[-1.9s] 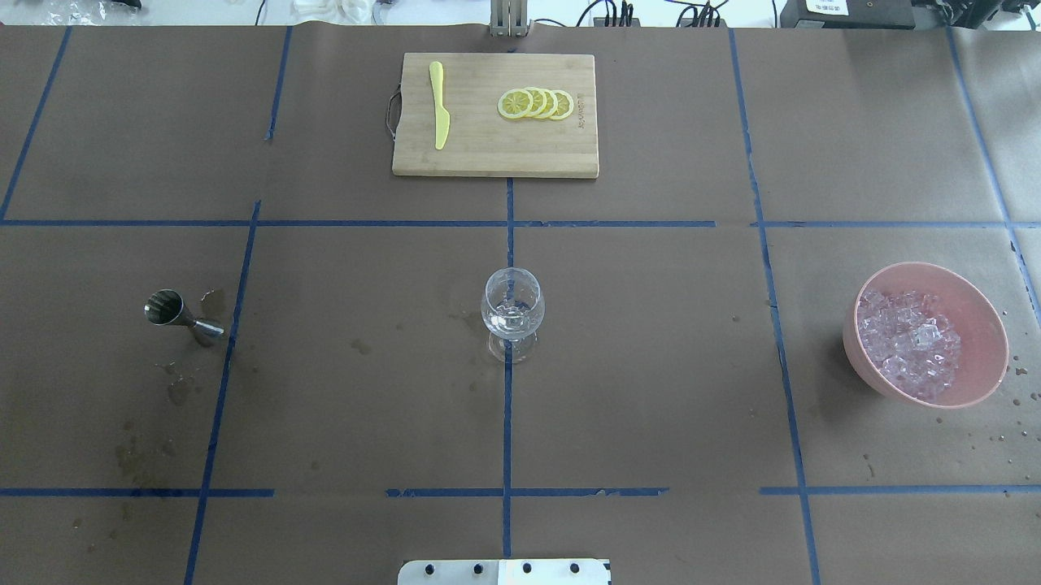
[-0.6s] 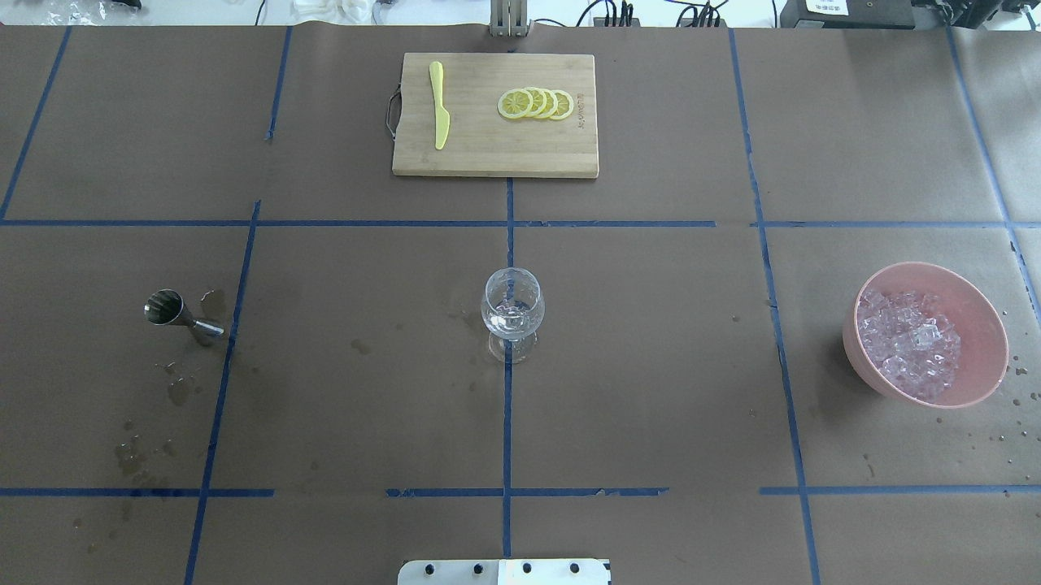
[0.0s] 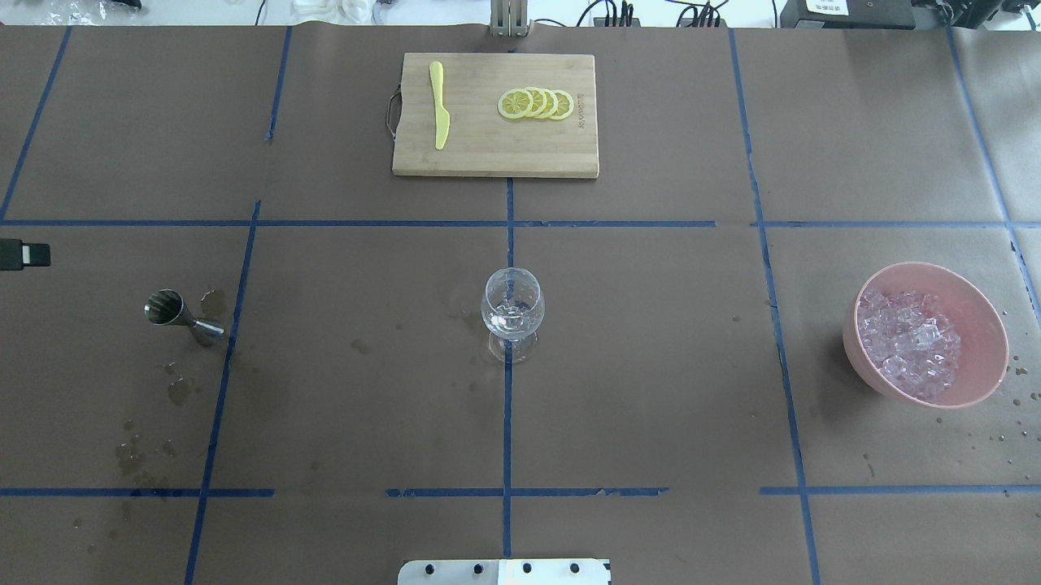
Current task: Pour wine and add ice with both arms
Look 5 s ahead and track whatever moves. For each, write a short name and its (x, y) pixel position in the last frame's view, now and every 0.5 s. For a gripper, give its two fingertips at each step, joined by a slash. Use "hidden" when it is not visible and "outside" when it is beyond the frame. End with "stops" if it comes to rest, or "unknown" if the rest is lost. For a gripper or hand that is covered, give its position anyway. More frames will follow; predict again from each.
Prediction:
steel jigger: (184, 317) (184, 317) (184, 317) (184, 317) (184, 317) (184, 317) (184, 317) (184, 317) (183, 315) (180, 306) (178, 283)
robot's left gripper: outside/(42, 256) (33, 307)/(103, 303) (84, 361)/(155, 353) (106, 354)/(177, 347) (149, 340)/(216, 334) (154, 335)/(220, 330) (164, 328)/(227, 323) (163, 313)/(223, 307) (171, 308)/(217, 303) (185, 299)/(202, 297) (179, 267)/(196, 264)

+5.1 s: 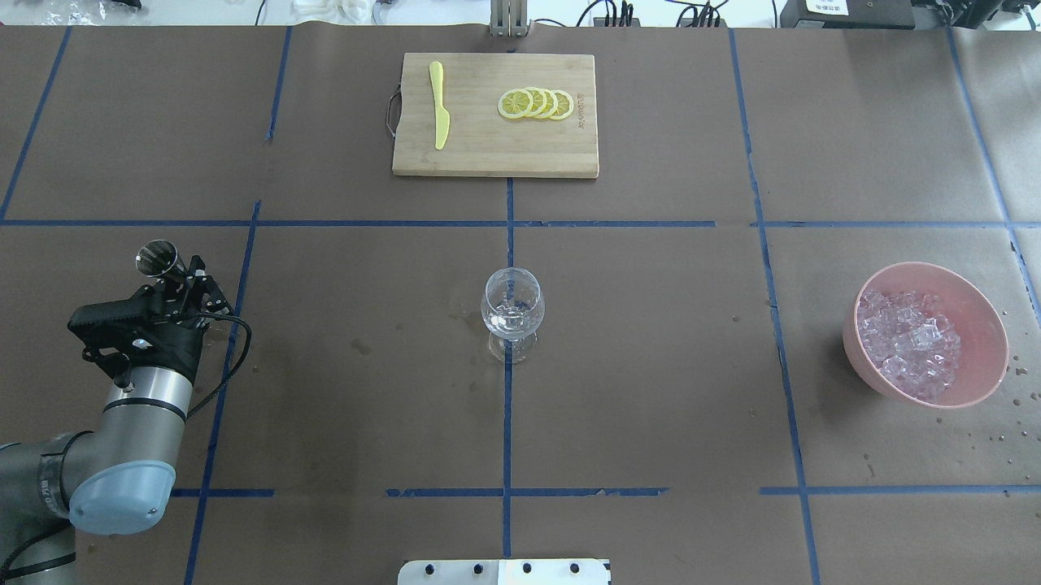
steel jigger: (177, 275) (239, 235) (325, 207) (393, 202) (421, 218) (433, 234) (446, 264) (460, 275) (462, 275) (456, 267) (448, 258)
robot's left gripper: (185, 258)/(202, 256) (244, 221)/(261, 220) (329, 185)/(347, 187) (390, 189)/(409, 194) (422, 209)/(439, 216) (427, 220)/(444, 228) (439, 247)/(455, 256) (458, 251)/(470, 263) (458, 245)/(468, 257) (453, 238)/(460, 250) (446, 226)/(451, 239)
robot's right gripper: outside outside outside (1013, 204)/outside (968, 208)/(1036, 219) (968, 241)/(1035, 250) (972, 283)/(1038, 289) (963, 297)/(1030, 302) stops

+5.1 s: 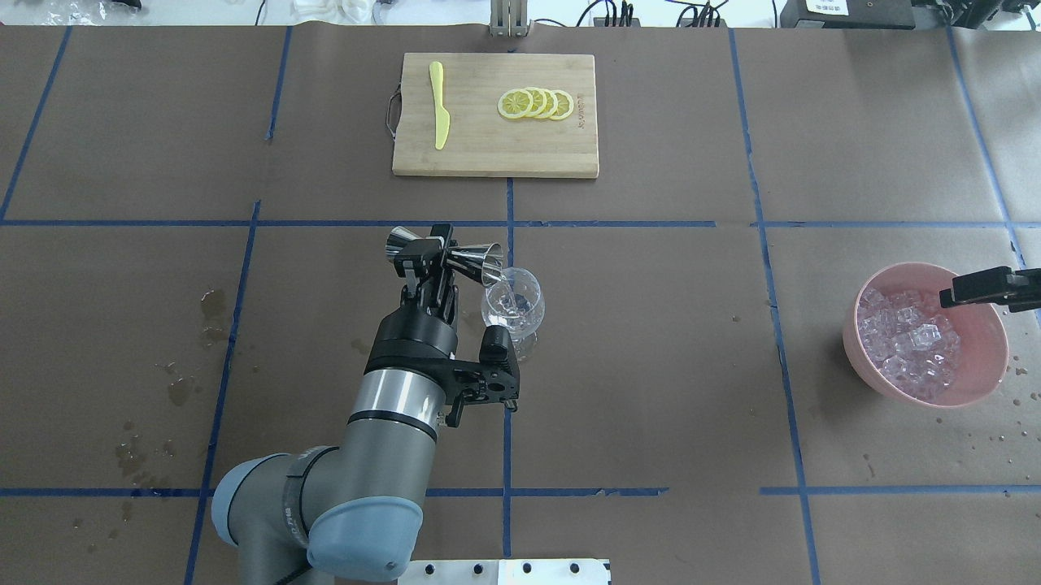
steel jigger: (446, 255) (441, 251) (434, 247) (416, 236) (348, 228) (279, 223) (216, 224) (187, 224) stops
robot's left gripper: (444, 223)/(449, 236) (441, 218)/(443, 231) (440, 218)/(442, 230) (413, 202)/(417, 215) (334, 189)/(345, 201) (269, 192)/(285, 202) (217, 190)/(235, 200) (181, 188)/(199, 197) stops
robot's right gripper: (959, 295)/(1025, 299) (959, 296)/(1025, 299) (957, 297)/(1023, 301) (954, 300)/(1020, 303) (951, 303)/(1018, 304) (938, 315)/(1005, 316) (912, 333)/(976, 338) (911, 338)/(965, 343) (919, 340)/(959, 344) stops

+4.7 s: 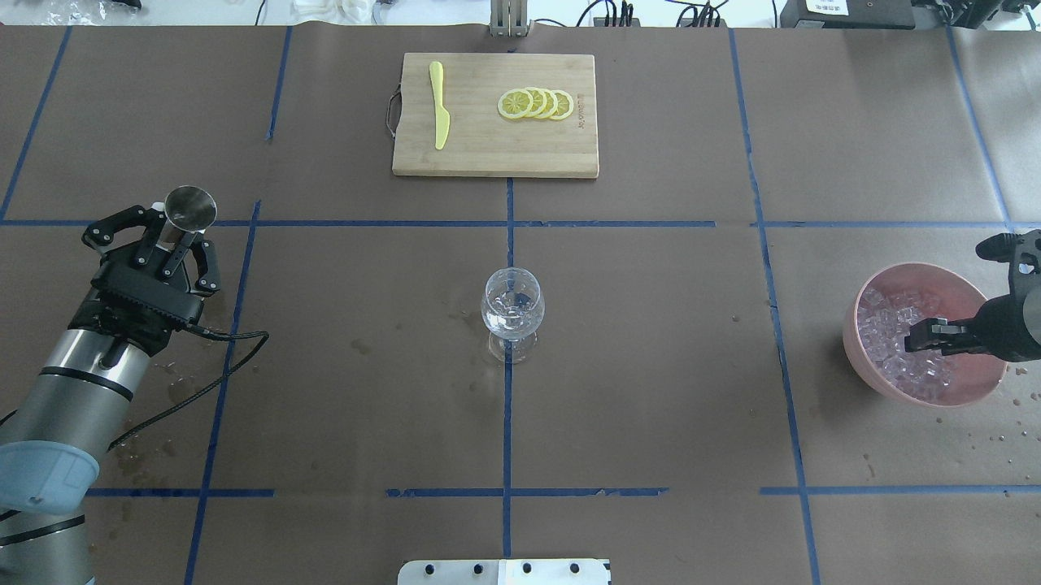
steel jigger: (181, 226) (181, 227) (181, 228) (181, 229) (173, 235) (163, 242) (160, 255) (161, 266) (163, 281) (173, 291) (184, 301)
clear ice cube: hidden (919, 336) (928, 331) (938, 314) (945, 282) (953, 248) (932, 204) (882, 164) (790, 158) (735, 170) (683, 182)
robot's left gripper: (180, 190)/(198, 199) (181, 191)/(199, 201) (180, 192)/(198, 201) (180, 193)/(198, 203) (177, 202)/(195, 210) (167, 219)/(184, 224) (168, 240)/(184, 243) (170, 253)/(185, 255) (172, 268)/(187, 269) (187, 285)/(202, 286) (196, 288)/(210, 289)
robot's right gripper: (920, 341)/(956, 344) (924, 340)/(956, 343) (937, 335)/(955, 337) (949, 318)/(965, 320) (955, 289)/(970, 291) (961, 253)/(977, 255) (936, 210)/(951, 212) (876, 171)/(891, 172) (781, 167)/(796, 167) (713, 185)/(728, 183) (672, 195)/(686, 193)

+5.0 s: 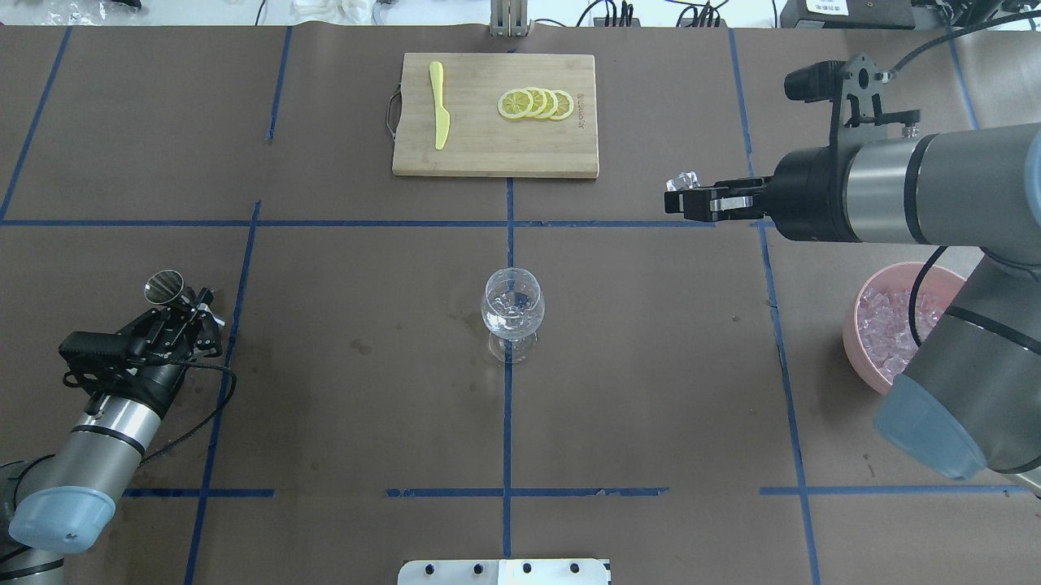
clear ice cube: (683, 182) (662, 187) (633, 187) (601, 188) (576, 207) (550, 235) (521, 283) (509, 305) stops
robot's left gripper: (196, 288)/(210, 289) (194, 288)/(215, 290) (177, 290)/(228, 296) (177, 302)/(236, 312) (159, 324)/(217, 337) (137, 354)/(195, 368) (138, 379)/(194, 393) (141, 390)/(199, 404) (143, 394)/(202, 407) (143, 394)/(204, 408) (123, 391)/(187, 403)
robot's right gripper: (672, 195)/(687, 193) (653, 200)/(668, 197) (626, 200)/(640, 197) (590, 201)/(606, 198) (559, 218)/(576, 214) (542, 238)/(559, 234) (520, 280)/(537, 275) (510, 304)/(527, 299) (508, 306)/(526, 301) (491, 312)/(554, 293) (512, 311)/(587, 289)

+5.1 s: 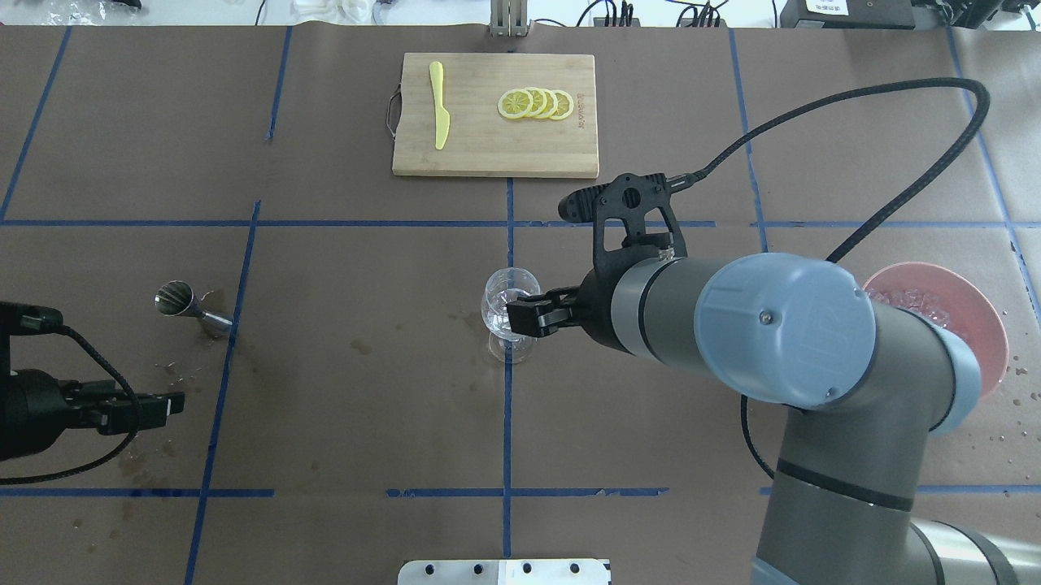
robot's left gripper: (115, 383)/(180, 396) (72, 258)/(143, 281) (43, 160)/(116, 182) outside/(15, 149) outside outside outside outside stops
robot's right gripper: (527, 300)/(604, 280) (621, 240)/(700, 226) (777, 194)/(852, 172) (958, 151)/(1024, 125) outside outside outside outside outside outside outside

